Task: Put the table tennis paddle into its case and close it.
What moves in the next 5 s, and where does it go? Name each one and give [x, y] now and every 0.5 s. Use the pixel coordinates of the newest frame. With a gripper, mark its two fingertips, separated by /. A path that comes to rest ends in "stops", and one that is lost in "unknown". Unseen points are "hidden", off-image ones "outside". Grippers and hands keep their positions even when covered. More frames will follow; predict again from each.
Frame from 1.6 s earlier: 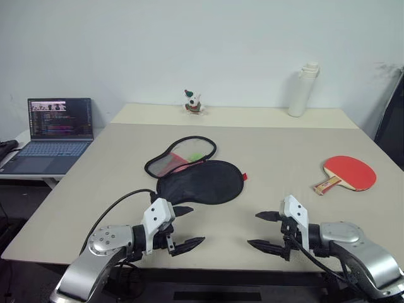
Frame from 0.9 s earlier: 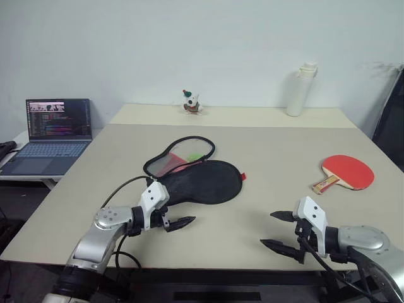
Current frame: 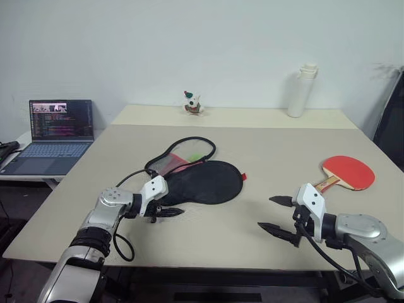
red and black paddle case: [194, 172] [203, 173] [212, 175] [219, 175] [220, 175] [217, 175] [218, 176] [224, 180] [231, 184] stops
left gripper: [178, 193]/[185, 211] [190, 192]/[197, 208] [201, 192]/[210, 205] [205, 190]/[214, 200] [182, 182]/[190, 193] [181, 180]/[189, 193] [184, 180]/[192, 193] [189, 181]/[197, 194] [192, 184]/[200, 197] [194, 184]/[201, 198] [196, 185]/[203, 199]
right gripper: [269, 199]/[258, 223] [273, 197]/[260, 218] [276, 195]/[262, 214] [274, 195]/[258, 209] [250, 197]/[233, 203] [231, 195]/[221, 200] [231, 199]/[228, 201] [253, 200]/[250, 202] [274, 196]/[271, 198] [284, 190]/[280, 193] [318, 164]/[303, 172]

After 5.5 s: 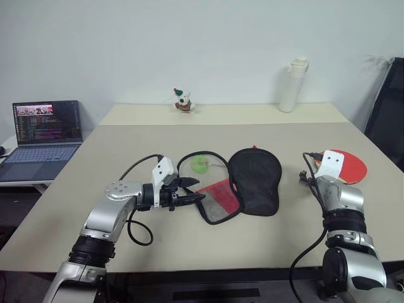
red table tennis paddle: [338, 169] [336, 167] [317, 158] [315, 174] [311, 172] [311, 171] [313, 150] [281, 154] [260, 166] [255, 171] [256, 172]
left gripper: [199, 181]/[206, 196] [207, 165]/[211, 181] [208, 167]/[212, 184] [211, 170]/[215, 187] [213, 174]/[217, 191] [210, 175]/[213, 193] [203, 180]/[209, 196] [202, 179]/[208, 195] [202, 177]/[207, 193] [201, 178]/[206, 194] [197, 180]/[202, 193]
right gripper: [318, 168]/[300, 174] [311, 172]/[300, 175] [320, 174]/[309, 178] [330, 197]/[319, 201] [322, 189]/[309, 192] [322, 185]/[312, 188] [324, 166]/[314, 169] [290, 171]/[280, 173] [269, 181]/[259, 184] [264, 185]/[253, 189] [264, 182]/[251, 190]

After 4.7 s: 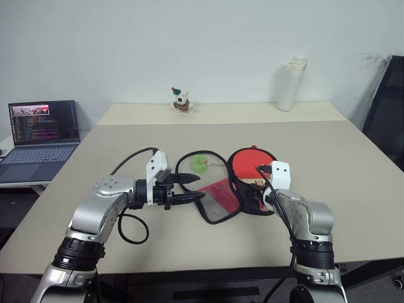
red table tennis paddle: [255, 172] [256, 173] [257, 173] [259, 173] [262, 173] [262, 173] [262, 173] [257, 173] [252, 172] [236, 188] [224, 206]
red and black paddle case: [229, 184] [229, 184] [229, 184] [232, 183] [246, 180] [259, 180] [259, 180] [256, 179] [252, 178] [236, 195] [225, 215]
green plush zipper charm: [199, 163] [199, 163] [199, 163] [201, 163] [205, 162] [205, 162] [205, 162] [201, 163] [198, 164] [197, 168] [196, 175]
left gripper: [201, 178]/[206, 194] [195, 181]/[199, 192] [189, 185]/[191, 190] [194, 183]/[195, 185] [229, 166]/[230, 169] [252, 153]/[253, 155] [219, 165]/[220, 167] [208, 175]/[208, 177] [202, 183]/[203, 185] [195, 199]/[196, 201] [193, 209]/[194, 211]
right gripper: [264, 186]/[252, 190] [264, 180]/[251, 190] [264, 174]/[250, 190] [268, 172]/[254, 193] [283, 174]/[269, 195] [296, 172]/[280, 188] [295, 180]/[276, 185] [281, 183]/[268, 186] [264, 185]/[259, 188] [246, 202]/[243, 205] [235, 221]/[233, 224]

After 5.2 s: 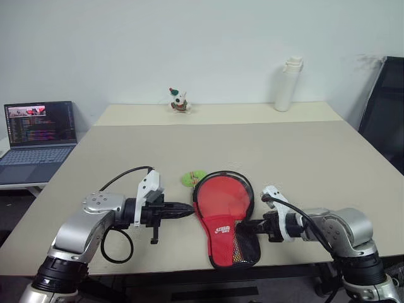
green plush zipper charm: [194, 178] [198, 178] [198, 178] [198, 178] [197, 178] [196, 178] [200, 174] [205, 166] [213, 160] hidden [264, 179]
left gripper: [194, 208]/[194, 211] [194, 209]/[194, 211] [188, 185]/[189, 187] [184, 181]/[184, 183] [185, 174]/[191, 181] [190, 173]/[199, 180] [196, 169]/[201, 173] [202, 162]/[205, 164] [223, 158]/[225, 159] [248, 164]/[250, 165] [262, 177]/[264, 178]
right gripper: [239, 224]/[236, 227] [247, 222]/[242, 226] [252, 182]/[239, 194] [232, 192]/[218, 207] [231, 192]/[217, 207] [229, 193]/[215, 208] [229, 193]/[213, 208] [228, 194]/[212, 208] [227, 197]/[212, 212] [226, 202]/[211, 217] [225, 203]/[210, 219]

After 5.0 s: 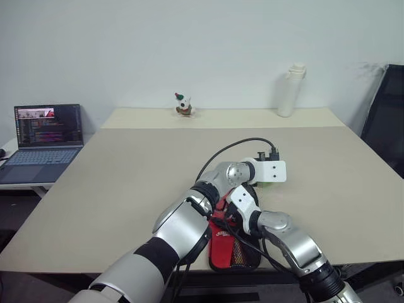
red table tennis paddle: [229, 213] [227, 211] [227, 211] [230, 210] [230, 210] [235, 211] [237, 211] [242, 217] [242, 220] [240, 220] [237, 220]
red and black paddle case: [230, 223] [229, 221] [229, 221] [232, 220] [232, 220] [236, 222] [238, 222] [242, 229] [242, 232] [240, 231] [238, 231]
green plush zipper charm: [264, 179] [257, 176] [257, 176] [259, 175] [258, 176] [273, 182] [288, 223] [299, 261] [288, 264] [285, 265] [282, 265]
left gripper: [262, 177]/[264, 178] [252, 145]/[259, 149] [225, 169]/[234, 182] [222, 184]/[229, 201] [224, 186]/[231, 203] [238, 188]/[245, 206] [244, 187]/[252, 204] [250, 187]/[258, 203] [248, 185]/[256, 201] [227, 187]/[235, 202] [205, 188]/[214, 202]
right gripper: [225, 203]/[210, 219] [230, 205]/[217, 223] [267, 182]/[252, 195] [266, 165]/[254, 171] [260, 175]/[256, 177] [278, 182]/[275, 184] [294, 222]/[291, 224] [303, 258]/[300, 263] [292, 256]/[287, 262] [279, 229]/[274, 234] [266, 203]/[261, 206]

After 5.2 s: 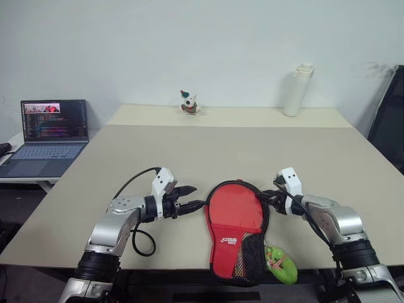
red table tennis paddle: [236, 220] [231, 214] [228, 209] [230, 208] [230, 208] [232, 208] stops
red and black paddle case: [237, 231] [232, 224] [231, 220] [233, 220] [234, 220] [236, 220] stops
green plush zipper charm: [281, 265] [277, 257] [278, 244] [281, 243] [282, 244] [282, 243] [287, 248] [297, 277] [287, 298] [278, 293] [262, 280]
left gripper: [197, 189]/[206, 203] [197, 190]/[206, 204] [197, 191]/[206, 205] [209, 180]/[217, 196] [228, 185]/[234, 201] [235, 191]/[240, 208] [240, 195]/[243, 212] stops
right gripper: [261, 192]/[256, 195] [251, 185]/[247, 188] [245, 178]/[241, 181] [249, 158]/[241, 163] [273, 203]/[268, 214] [282, 225]/[276, 236] [288, 242]/[282, 251] [300, 274]/[294, 281] [293, 293]/[288, 301] [283, 278]/[280, 288] [268, 228]/[270, 248]

